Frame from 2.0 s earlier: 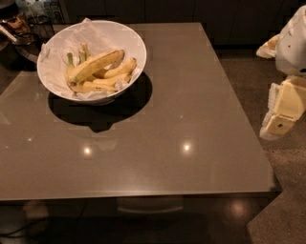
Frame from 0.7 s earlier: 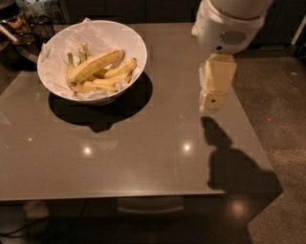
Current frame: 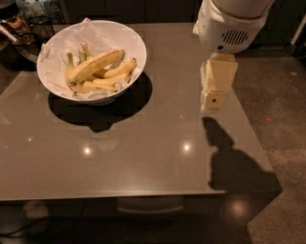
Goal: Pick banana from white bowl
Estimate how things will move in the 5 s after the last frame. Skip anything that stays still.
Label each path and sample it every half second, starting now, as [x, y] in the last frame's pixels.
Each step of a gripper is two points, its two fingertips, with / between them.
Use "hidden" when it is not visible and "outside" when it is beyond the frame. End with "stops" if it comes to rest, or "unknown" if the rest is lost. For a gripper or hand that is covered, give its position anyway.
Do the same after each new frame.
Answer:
robot gripper: [209, 112]/[195, 31] [192, 87]/[178, 14] [172, 65]/[159, 0] [169, 62]/[156, 0] [155, 51]/[142, 0] [141, 48]/[126, 0] [137, 46]/[121, 0] [125, 42]/[106, 0] [112, 39]/[89, 0] [103, 40]/[77, 3] [99, 44]/[73, 12]

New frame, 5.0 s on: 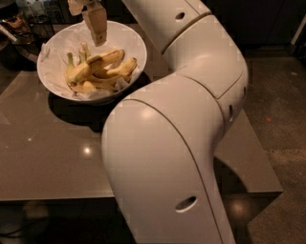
robot gripper: [99, 44]/[73, 12] [97, 49]/[75, 25] [95, 56]/[75, 35] [95, 62]/[75, 42] [96, 66]/[76, 47] [97, 70]/[77, 52] [99, 74]/[78, 57] [101, 76]/[81, 60] [103, 77]/[83, 61] [101, 76]/[85, 64] [100, 73]/[88, 63]

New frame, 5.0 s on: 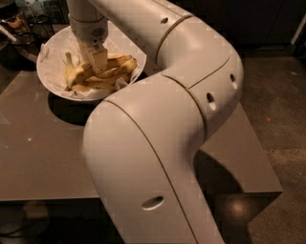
yellow banana: [97, 68] [101, 67] [101, 67] [103, 59] [99, 57] [95, 57] [91, 58] [83, 61] [72, 66] [60, 72] [48, 78]
robot gripper: [100, 73]/[88, 63] [104, 73]/[92, 62] [103, 73]/[92, 62] [108, 64]/[95, 54] [104, 62]/[92, 51] [100, 62]/[87, 52] [96, 63]/[84, 52] [88, 67]/[75, 56] [78, 72]/[65, 61] [67, 78]/[54, 66] [56, 84]/[43, 71]

